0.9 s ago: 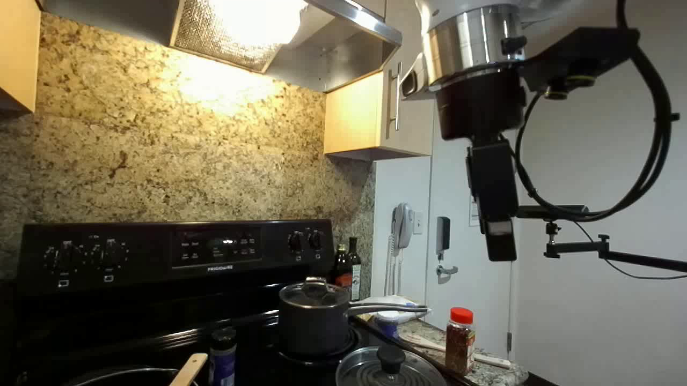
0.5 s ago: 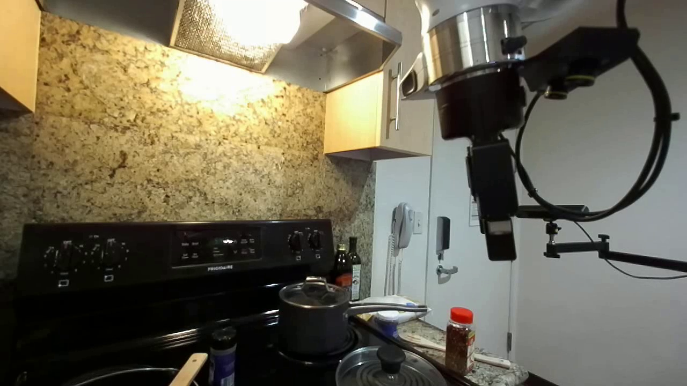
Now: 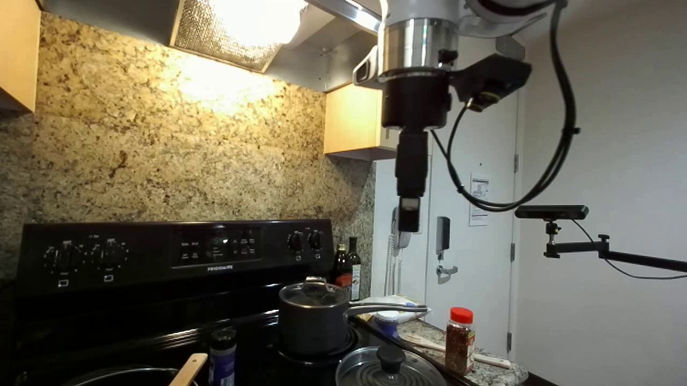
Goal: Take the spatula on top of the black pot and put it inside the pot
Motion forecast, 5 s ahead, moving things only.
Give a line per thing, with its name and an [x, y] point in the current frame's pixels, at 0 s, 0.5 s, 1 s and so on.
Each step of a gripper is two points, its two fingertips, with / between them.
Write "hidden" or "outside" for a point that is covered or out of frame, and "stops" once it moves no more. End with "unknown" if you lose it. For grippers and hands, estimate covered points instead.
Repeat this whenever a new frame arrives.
gripper: [409, 214]/[408, 230] [322, 242]/[324, 257] [306, 249]/[311, 262] [292, 248]/[315, 257] [232, 286]/[267, 293] [219, 292]/[261, 295] [193, 326]/[242, 329] [159, 370]/[214, 371] outside outside outside

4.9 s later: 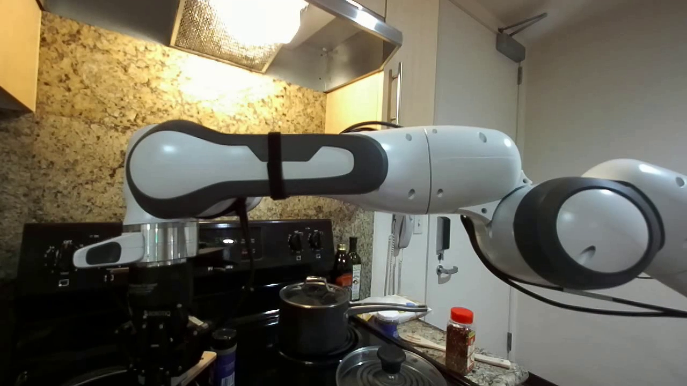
wooden spatula: [189, 373] [189, 363] [177, 352] [189, 348] [209, 349] [242, 360] [233, 362] [224, 364] [218, 366] stops
gripper: outside [172, 380]/[184, 384] [189, 349]/[197, 353] [214, 330]/[219, 335] [238, 335]/[241, 340] [236, 372]/[241, 377] [224, 374]/[231, 378] [211, 385]/outside [196, 374]/[216, 385] [158, 336]/[188, 355] [150, 301]/[178, 319]

